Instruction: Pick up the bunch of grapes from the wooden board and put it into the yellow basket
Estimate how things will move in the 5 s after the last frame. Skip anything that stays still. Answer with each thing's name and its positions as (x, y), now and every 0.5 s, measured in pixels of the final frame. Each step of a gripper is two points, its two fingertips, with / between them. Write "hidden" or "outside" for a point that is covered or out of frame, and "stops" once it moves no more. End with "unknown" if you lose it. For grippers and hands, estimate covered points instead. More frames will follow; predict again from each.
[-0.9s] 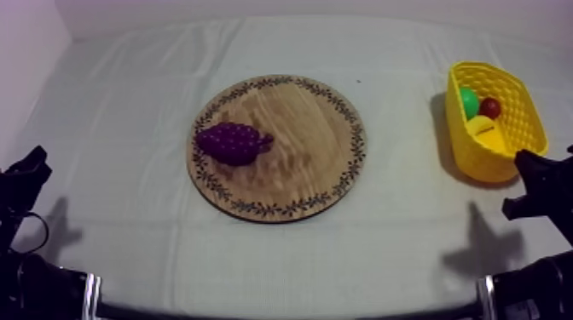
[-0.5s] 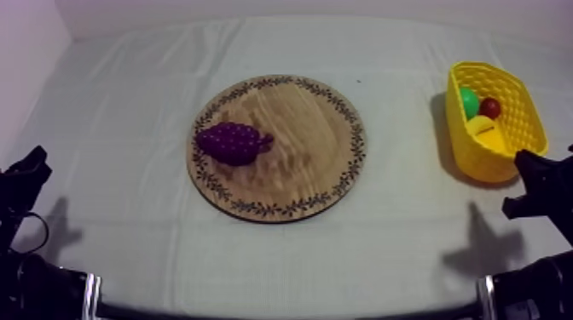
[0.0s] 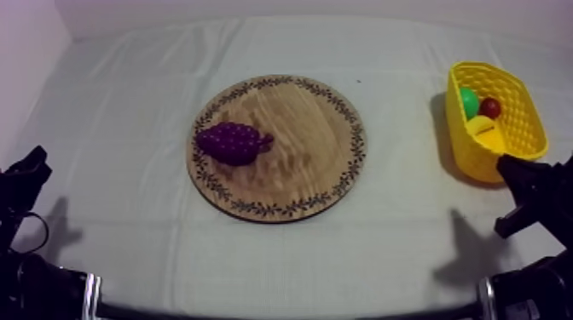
robot's right gripper: (507, 164)/(507, 164) (508, 134)/(508, 134) (500, 51)/(500, 51) (439, 6)/(440, 4) outside (255, 22)/(256, 21) (243, 58)/(260, 3) (241, 92)/(260, 24) (242, 138)/(257, 78) (235, 162)/(247, 107) (233, 165)/(245, 113)

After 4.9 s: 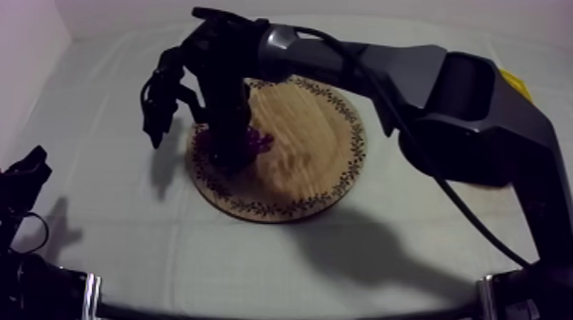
purple bunch of grapes: (232, 144) (232, 143) (230, 131) (228, 81) (252, 45) (340, 47) (443, 57) (503, 76) (500, 112) (497, 139) (501, 146)
robot's right gripper: (233, 166)/(245, 113) (235, 163)/(245, 117) (232, 149)/(241, 113) (228, 98)/(240, 59) (249, 67)/(264, 25) (339, 42)/(361, 9) (445, 49)/(472, 31) (500, 83)/(529, 73) (479, 112)/(515, 103) (493, 101)/(514, 95) (529, 104)/(534, 102)

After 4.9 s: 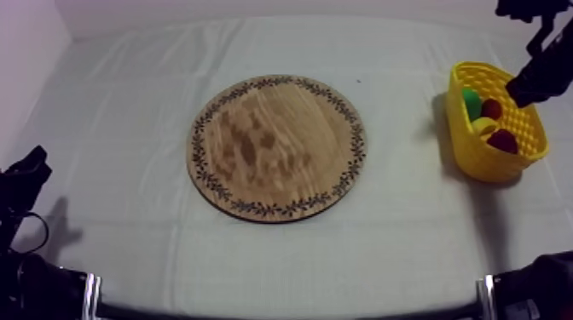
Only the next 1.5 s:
robot's right gripper: (523, 102)/(530, 99) (537, 117)/(537, 117) (514, 160)/(514, 160) (515, 161)/(515, 161)

